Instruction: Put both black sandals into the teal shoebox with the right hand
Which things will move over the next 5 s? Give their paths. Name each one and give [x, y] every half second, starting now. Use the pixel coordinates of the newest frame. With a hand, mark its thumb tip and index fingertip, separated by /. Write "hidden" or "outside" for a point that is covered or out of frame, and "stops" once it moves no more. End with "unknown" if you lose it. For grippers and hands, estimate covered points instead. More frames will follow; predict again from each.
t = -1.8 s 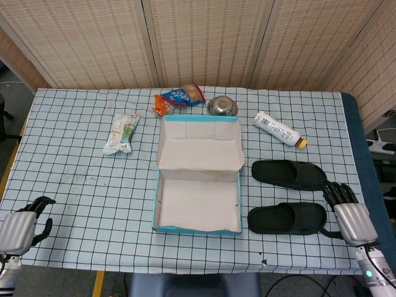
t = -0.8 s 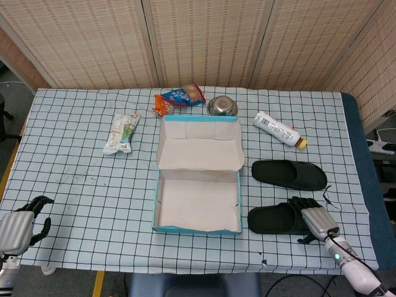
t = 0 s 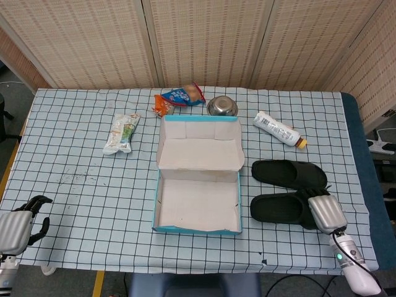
black sandal: [291, 209] [277, 207] [219, 209] [199, 214] stops
right robot hand: [303, 226]/[297, 192] [292, 223]/[283, 187] [234, 217]/[224, 187] [215, 223]/[204, 192] [215, 222]/[203, 191] [216, 221]/[202, 189] [220, 215]/[203, 182] [251, 199]/[236, 163] [293, 192]/[288, 149] [299, 192]/[296, 153] [296, 189]/[293, 157]

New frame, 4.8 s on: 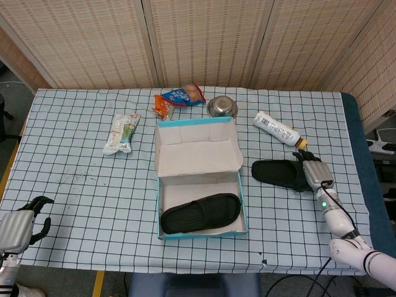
black sandal: [201, 213] [201, 213] [201, 213] [201, 213] [201, 213] [201, 213] [201, 214] [203, 215] [210, 214] [216, 211] [218, 209]
black sandal: [290, 174] [291, 176] [292, 169] [277, 164] [238, 167] [207, 176] [191, 185] [190, 190] [199, 188] [207, 185] [208, 183]
teal shoebox: [200, 178] [200, 178] [200, 178] [200, 178] [200, 178] [200, 178] [200, 178] [201, 178] [207, 176] [216, 173] [216, 170]
right robot hand: [296, 189]/[293, 153] [296, 189]/[293, 162] [297, 185]/[296, 155] [283, 184]/[282, 151] [246, 189]/[243, 155] [213, 196]/[210, 166] [194, 202]/[190, 175] [192, 207]/[188, 181] [199, 205]/[196, 179] [206, 202]/[204, 176] [211, 199]/[204, 165]

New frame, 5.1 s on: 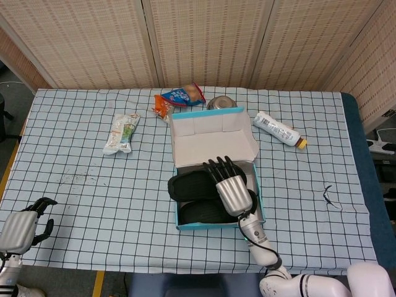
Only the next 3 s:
black sandal: [218, 209] [218, 209] [218, 209] [218, 209] [225, 208] stops
black sandal: [207, 183] [207, 183] [207, 183] [209, 184] [218, 184] stops
right robot hand: [212, 199]/[204, 163] [201, 204]/[193, 172] [194, 207]/[189, 184] [195, 208]/[190, 187] [202, 207]/[198, 188] [203, 205]/[197, 188] [254, 202]/[244, 171]

